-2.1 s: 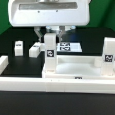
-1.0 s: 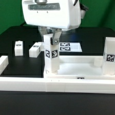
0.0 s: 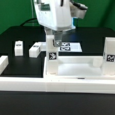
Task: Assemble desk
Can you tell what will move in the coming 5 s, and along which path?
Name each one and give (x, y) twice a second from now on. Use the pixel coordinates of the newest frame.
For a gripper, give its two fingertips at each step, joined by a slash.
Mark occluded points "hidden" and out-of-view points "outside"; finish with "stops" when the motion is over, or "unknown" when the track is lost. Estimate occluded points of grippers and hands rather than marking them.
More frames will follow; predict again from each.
gripper: (50, 42)/(56, 46) (46, 43)/(62, 46) (45, 43)/(67, 44) (42, 45)/(67, 44) (38, 46)/(62, 44) (45, 46)/(56, 45) (45, 46)/(55, 45) (46, 45)/(55, 46) (51, 45)/(57, 47) (45, 45)/(61, 47) (42, 45)/(64, 46)

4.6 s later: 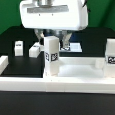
gripper: (45, 45)/(61, 47) (41, 45)/(64, 46) (39, 47)/(63, 45) (41, 47)/(59, 45) (45, 46)/(56, 46) (45, 46)/(55, 47) (46, 46)/(54, 47) (41, 45)/(60, 47) (38, 47)/(63, 47) (38, 48)/(63, 47) (42, 49)/(58, 47)

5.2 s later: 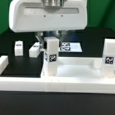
white desk leg: (109, 58) (109, 58) (110, 58) (111, 58) stops
gripper: (45, 49)/(55, 48) (44, 48)/(55, 48) (45, 48)/(55, 49) (48, 48)/(55, 50) (44, 47)/(61, 50) (40, 48)/(64, 49) (40, 49)/(65, 48) (40, 49)/(63, 48) (46, 49)/(57, 48) (46, 49)/(57, 48) (47, 48)/(58, 49)

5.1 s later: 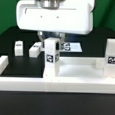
white desk leg: (112, 58) (112, 58) (112, 58) (112, 58) (112, 58) (112, 58) (111, 58) (110, 58) (111, 58) (111, 58) (109, 58)
gripper: (47, 48)/(57, 49) (48, 48)/(55, 50) (46, 47)/(59, 50) (41, 48)/(64, 50) (40, 49)/(65, 49) (40, 49)/(64, 48) (43, 49)/(59, 48) (46, 49)/(56, 48) (46, 49)/(57, 49) (46, 48)/(56, 49) (44, 47)/(56, 49)

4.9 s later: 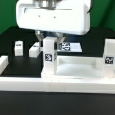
gripper: (45, 47)/(55, 49) (42, 40)/(63, 42) (59, 31)/(81, 31) (59, 31)/(81, 32) (63, 31)/(83, 31) (66, 32)/(83, 33) (66, 36)/(74, 39) (69, 37)/(71, 41) (65, 45)/(66, 50) (65, 53)/(66, 59) (65, 57)/(66, 65)

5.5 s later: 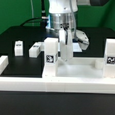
white desk leg: (51, 57) (51, 57) (51, 56) (51, 55) (60, 56) (73, 54) (81, 51) (91, 49) (93, 47) (93, 45) (89, 43)
white desk top: (79, 70) (77, 67) (75, 65) (73, 64) (73, 63) (70, 61) (70, 60) (72, 61) (70, 60) (67, 61) (63, 60)
white desk leg: (111, 58) (109, 56) (106, 53) (104, 52) (104, 48) (98, 43) (92, 39) (88, 38) hidden hidden hidden
gripper: (66, 60)/(66, 61) (65, 60)/(66, 61) (57, 54)/(58, 55) (57, 55)/(57, 55) (52, 55)/(53, 55) (49, 56)/(50, 56) (48, 56)/(49, 56) (51, 62)/(53, 62) (51, 63)/(53, 62) (57, 66)/(58, 66) (61, 68)/(62, 67)

